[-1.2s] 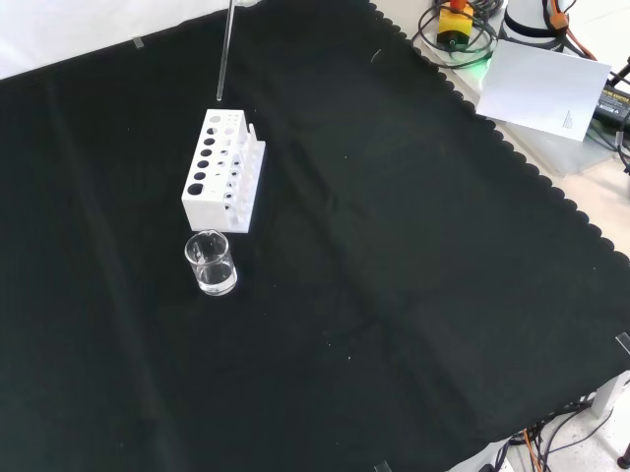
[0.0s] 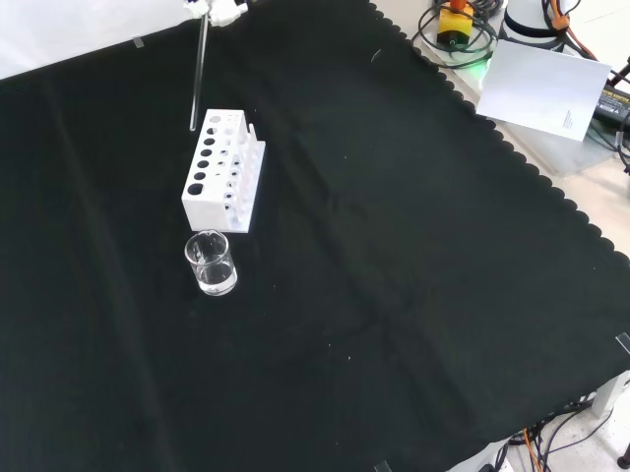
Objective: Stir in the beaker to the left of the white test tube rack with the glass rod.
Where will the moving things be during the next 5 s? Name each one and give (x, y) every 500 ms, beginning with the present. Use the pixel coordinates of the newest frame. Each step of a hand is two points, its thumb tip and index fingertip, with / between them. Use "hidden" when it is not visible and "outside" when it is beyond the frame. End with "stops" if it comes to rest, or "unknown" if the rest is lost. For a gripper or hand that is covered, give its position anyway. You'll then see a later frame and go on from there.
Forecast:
glass rod: (201, 59) (207, 80) (212, 102) (215, 123) (216, 144) (216, 166) (213, 180) (207, 190) (203, 199) (210, 204) (210, 217)
white robot hand: (214, 13)/(201, 9) (220, 34)/(207, 32) (227, 55)/(212, 56) (229, 76)/(214, 79) (228, 99)/(214, 104) (228, 122)/(214, 128) (223, 138)/(209, 146) (216, 150)/(202, 159) (211, 161)/(198, 171) (217, 167)/(204, 177) (217, 181)/(204, 192)

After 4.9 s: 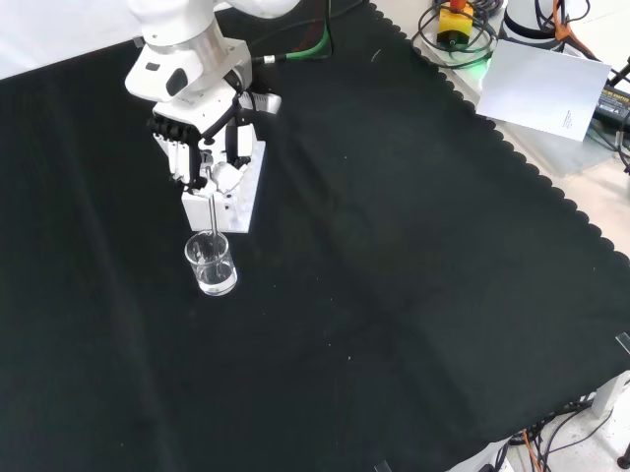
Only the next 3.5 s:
glass rod: (213, 216) (201, 215) (204, 208) (211, 206) (204, 205) (197, 205) (202, 212) (208, 219)
white robot hand: (219, 180)/(207, 191) (208, 180)/(195, 190) (209, 173)/(197, 183) (217, 172)/(204, 182) (210, 171)/(196, 181) (203, 170)/(189, 180) (210, 177)/(196, 187) (216, 184)/(203, 194)

